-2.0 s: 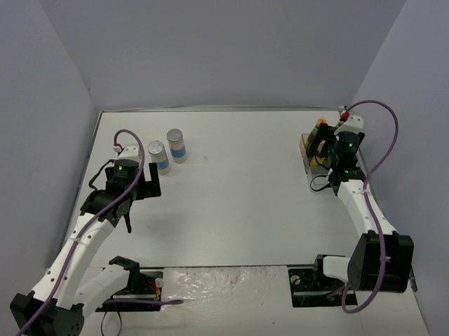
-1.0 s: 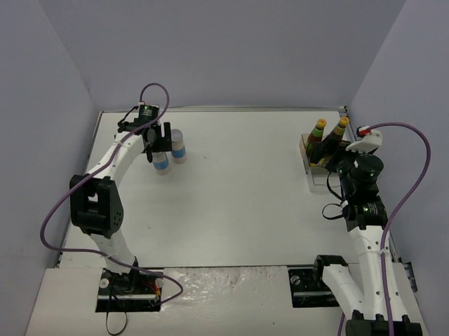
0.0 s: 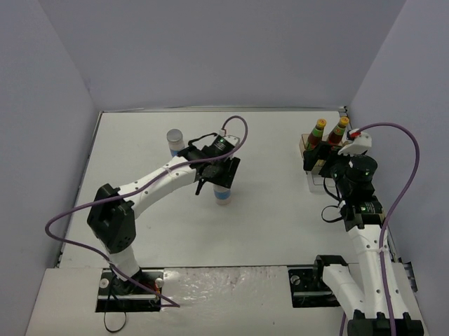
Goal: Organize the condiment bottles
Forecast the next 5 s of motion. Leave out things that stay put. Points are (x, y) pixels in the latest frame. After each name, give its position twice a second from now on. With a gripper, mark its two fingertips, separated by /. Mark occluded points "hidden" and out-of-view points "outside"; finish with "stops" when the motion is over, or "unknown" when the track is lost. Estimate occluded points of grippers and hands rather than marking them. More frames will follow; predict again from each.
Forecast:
blue-label shaker with shiny lid: (222, 188) (237, 190) (237, 190) (237, 190) (237, 190) (242, 190) (303, 169) (338, 166) (342, 164) (347, 162) (352, 163)
robot's left gripper: (216, 179)/(228, 183) (228, 179)/(249, 188) (210, 158)/(236, 163) (145, 175)/(172, 172) (122, 197)/(149, 191) stops
robot's right gripper: (304, 152)/(328, 155) (298, 160)/(323, 161) (278, 165)/(302, 162) (237, 182)/(259, 172) (223, 189)/(244, 177) (229, 187)/(241, 181) (291, 157)/(305, 159) (342, 157)/(355, 164) (348, 152)/(361, 159) (350, 150)/(362, 157) (353, 151)/(365, 159)

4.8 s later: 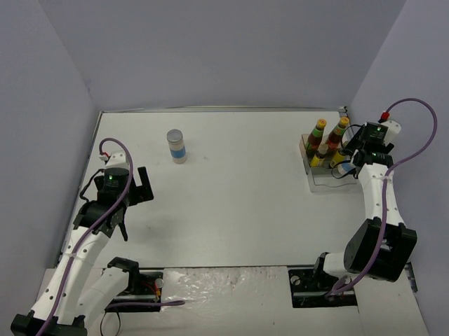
blue-label shaker with shiny lid: (351, 162) (353, 166) (350, 170) (349, 171) (349, 171) (349, 171) (349, 171) (349, 171) hidden (349, 171) (349, 171)
blue-label shaker with gray lid: (177, 146) (177, 146) (177, 146) (177, 146) (177, 146) (176, 146) (177, 147) (227, 178) (247, 198) (254, 204) (254, 204)
robot's left gripper: (121, 194)/(148, 188) (121, 194)/(148, 188) (121, 194)/(148, 188) (127, 194)/(153, 189) (144, 167)/(168, 164) (163, 137)/(185, 136) (175, 141)/(186, 141) (221, 168)/(232, 172) (243, 190)/(263, 203) (226, 156)/(251, 167) (159, 172)/(185, 172)
robot's right gripper: (352, 150)/(364, 158) (352, 157)/(364, 165) (349, 160)/(361, 168) (346, 161)/(360, 172) (349, 138)/(371, 155) (326, 138)/(351, 150) (315, 148)/(340, 156) (309, 153)/(333, 158) (303, 160)/(327, 163) (287, 167)/(311, 165) (246, 193)/(267, 181)

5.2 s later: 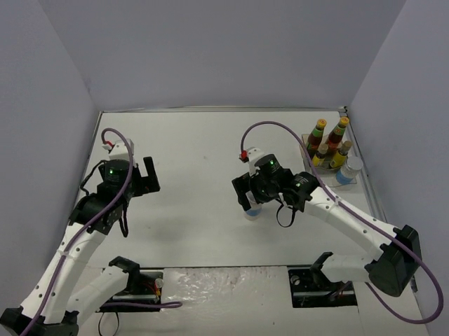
blue-label shaker with gray lid: (254, 204) (254, 204) (265, 195) (316, 177) (329, 167) (337, 165) (338, 169) (333, 170) (321, 168) stops
robot's left gripper: (131, 181)/(158, 178) (122, 191)/(149, 187) stops
robot's right gripper: (239, 201)/(260, 188) (241, 205)/(257, 196) (257, 192)/(270, 188) (313, 172)/(327, 176) (324, 159)/(338, 163) (333, 155)/(347, 161) (333, 158)/(346, 163) (325, 162)/(338, 168) (316, 162)/(329, 167) (313, 165)/(326, 170) (310, 163)/(330, 169)

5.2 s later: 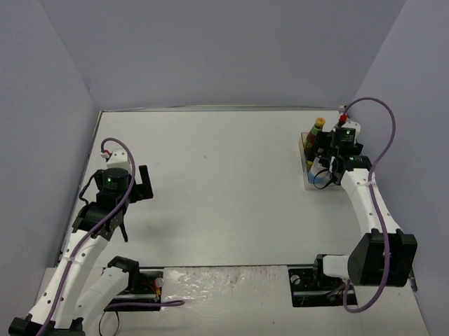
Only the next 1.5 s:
robot's left gripper: (120, 189)/(147, 185) (113, 185)/(141, 180) (108, 199)/(137, 195) (101, 201)/(131, 196)
robot's right gripper: (312, 155)/(336, 163) (342, 143)/(374, 151) (344, 180)/(377, 186) (356, 189)/(389, 196)

